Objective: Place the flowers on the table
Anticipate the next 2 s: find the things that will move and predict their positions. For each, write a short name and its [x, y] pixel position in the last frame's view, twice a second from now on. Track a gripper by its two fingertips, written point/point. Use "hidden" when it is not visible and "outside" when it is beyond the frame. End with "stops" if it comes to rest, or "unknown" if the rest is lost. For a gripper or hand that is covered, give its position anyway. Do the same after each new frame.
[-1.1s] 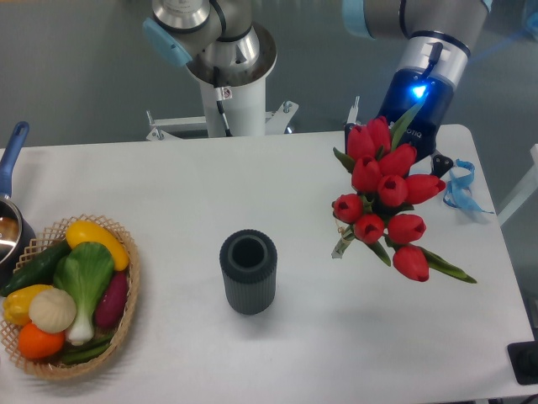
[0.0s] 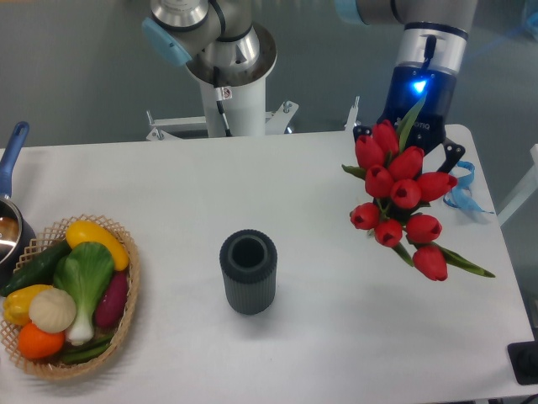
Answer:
red tulip bouquet: [402, 200] [390, 215] [380, 241] [382, 266] [379, 285]
gripper: [407, 214]/[377, 207] [408, 217]/[381, 212] [399, 231]/[376, 224] [405, 259]/[385, 250] [400, 286]/[381, 276]

